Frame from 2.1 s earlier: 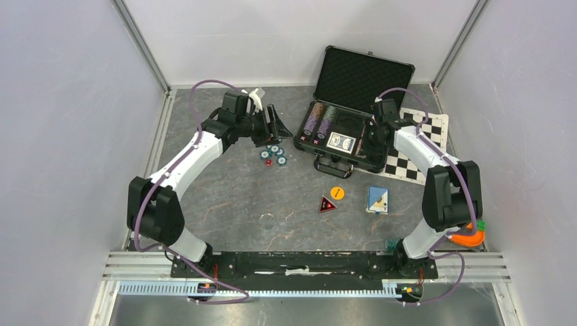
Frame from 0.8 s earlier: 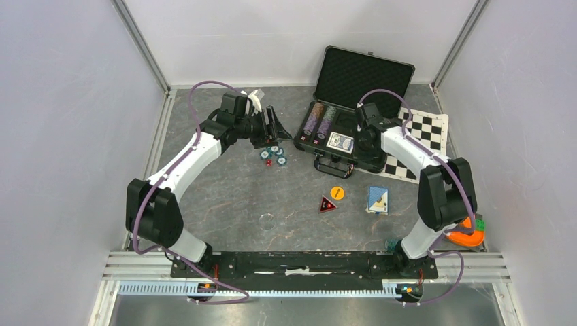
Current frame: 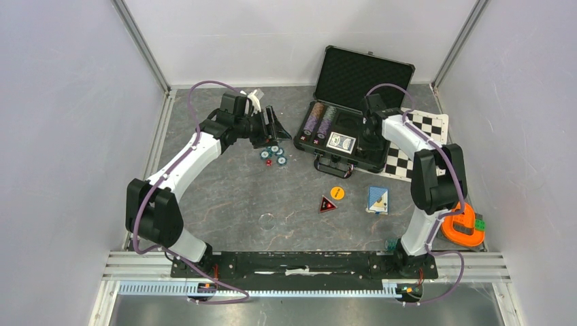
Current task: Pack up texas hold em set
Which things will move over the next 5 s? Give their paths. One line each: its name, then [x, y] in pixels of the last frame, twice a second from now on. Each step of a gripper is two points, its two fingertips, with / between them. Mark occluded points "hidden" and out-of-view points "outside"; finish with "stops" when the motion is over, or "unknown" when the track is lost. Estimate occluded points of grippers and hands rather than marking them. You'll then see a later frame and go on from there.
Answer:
yellow round button: [337, 193] [337, 193] [337, 193] [337, 193] [337, 193] [337, 193] [337, 193] [337, 193] [337, 193] [335, 165] [341, 134]
robot's left gripper: [278, 143]/[291, 138] [278, 145]/[291, 139] [276, 144]/[289, 138] [274, 144]/[289, 138] [265, 158]/[284, 153] [259, 161]/[278, 158] [256, 162]/[276, 160] [256, 163]/[276, 161] [258, 163]/[278, 161] [257, 160]/[278, 159] [259, 155]/[279, 154]
robot's right gripper: [364, 153]/[364, 153] [365, 152]/[365, 152] [363, 149]/[364, 149] [360, 152]/[385, 156] [367, 201]/[392, 204] [364, 200]/[387, 203] [340, 184]/[363, 183] [329, 194]/[350, 194] [332, 192]/[345, 193] [327, 166]/[339, 167] [338, 117]/[348, 119]

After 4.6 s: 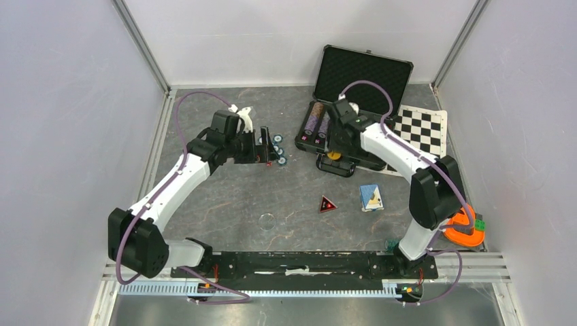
yellow round button: [334, 154] [344, 127] [347, 118] [350, 121] [349, 122] [349, 122] [349, 122] hidden hidden hidden [349, 122]
blue card deck box: [371, 197] [371, 197] [371, 197] [371, 197] [371, 197] [371, 197] [371, 197] [367, 179] [358, 144] [349, 120] [341, 117]
robot's right gripper: [330, 151]/[341, 152] [341, 117]/[351, 119] [344, 116]/[353, 118] [346, 120]/[356, 122] [340, 119]/[358, 123] [349, 120]/[368, 122] [362, 191]/[386, 189] [363, 200]/[381, 199] [348, 140]/[365, 139] [340, 121]/[356, 117] [333, 117]/[346, 108]

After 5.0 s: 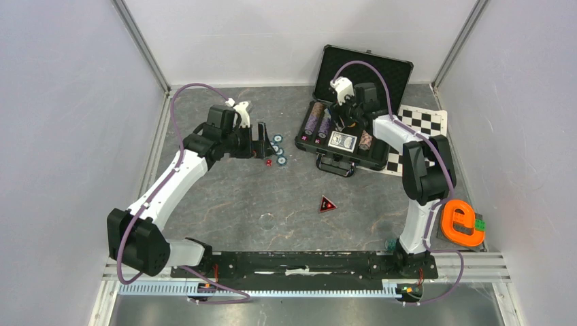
blue card deck box: [340, 117] [345, 113] [351, 110] [348, 115] stops
robot's right gripper: [333, 120]/[345, 110] [342, 111]/[352, 100] [350, 119]/[359, 108] [346, 128]/[358, 112] [327, 113]/[344, 100] [343, 94]/[367, 93] [341, 99]/[341, 99] [338, 111]/[338, 111] [339, 116]/[339, 116] [344, 109]/[344, 109] [359, 120]/[359, 120]

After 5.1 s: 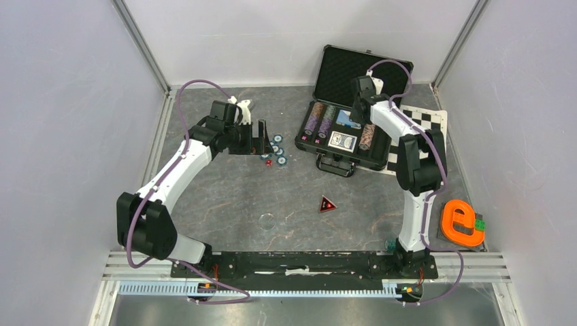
green poker chip stack: [394, 244] [394, 244] [394, 244] [394, 244] [394, 244] [394, 244] hidden hidden [395, 237] [360, 217] [351, 190]
robot's left gripper: [251, 151]/[272, 151] [254, 148]/[275, 147] [291, 159]/[309, 167] [347, 205]/[359, 220] [375, 229]/[383, 246] [381, 230]/[388, 247] [387, 236]/[391, 255] [392, 229]/[394, 249] [388, 233]/[389, 244] [349, 212]/[352, 221] [342, 189]/[347, 196]
robot's right gripper: [359, 121]/[359, 121] [370, 123]/[395, 127] [392, 148]/[418, 157] [428, 104]/[453, 122] [415, 108]/[439, 125] [421, 109]/[444, 128] [421, 112]/[443, 132] [417, 114]/[438, 133] [414, 117]/[436, 136] [396, 140]/[417, 158] [368, 152]/[387, 168]

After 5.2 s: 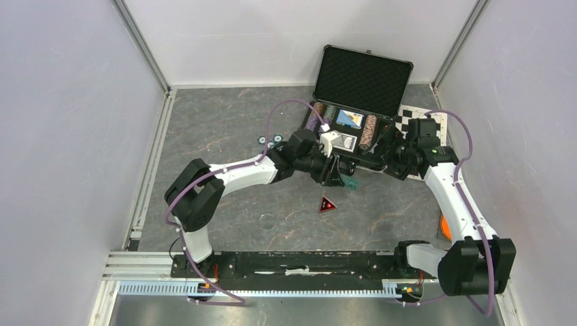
green poker chip stack: [349, 183] [351, 165] [353, 157] [354, 154] [355, 154] [355, 153] [372, 132] hidden hidden hidden hidden
robot's left gripper: [338, 180]/[344, 185] [339, 163]/[346, 167] [341, 155]/[348, 159] [345, 152]/[352, 156] [345, 154]/[352, 158] [345, 154]/[352, 158] [334, 149]/[349, 158] [305, 146]/[322, 157] [286, 150]/[304, 162] stops
robot's right gripper: [365, 153]/[383, 169] [352, 154]/[366, 176] [349, 152]/[354, 176] [347, 143]/[349, 161] [350, 145]/[351, 161] [351, 147]/[352, 159] [368, 130]/[372, 139] [388, 109]/[398, 115] [391, 110]/[401, 114] [389, 115]/[398, 119] [386, 115]/[396, 118]

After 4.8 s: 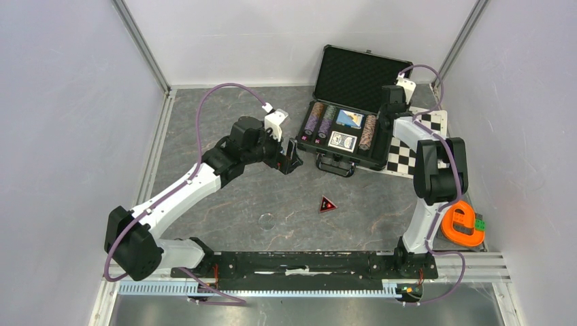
robot's left gripper: [283, 149]/[302, 161] [283, 149]/[302, 161] [283, 149]/[301, 162] [282, 149]/[301, 162] [282, 148]/[300, 161] [282, 148]/[300, 161] [282, 147]/[300, 161] [283, 145]/[301, 159] [281, 145]/[300, 158] [279, 144]/[300, 151] [291, 159]/[314, 164]
robot's right gripper: [388, 115]/[397, 118] [383, 118]/[393, 121] [380, 129]/[390, 131] [380, 119]/[390, 120] [381, 128]/[390, 130] [376, 129]/[393, 132] [377, 131]/[390, 134] [383, 139]/[383, 139] [379, 135]/[381, 136] [364, 130]/[376, 132] [347, 160]/[369, 158]

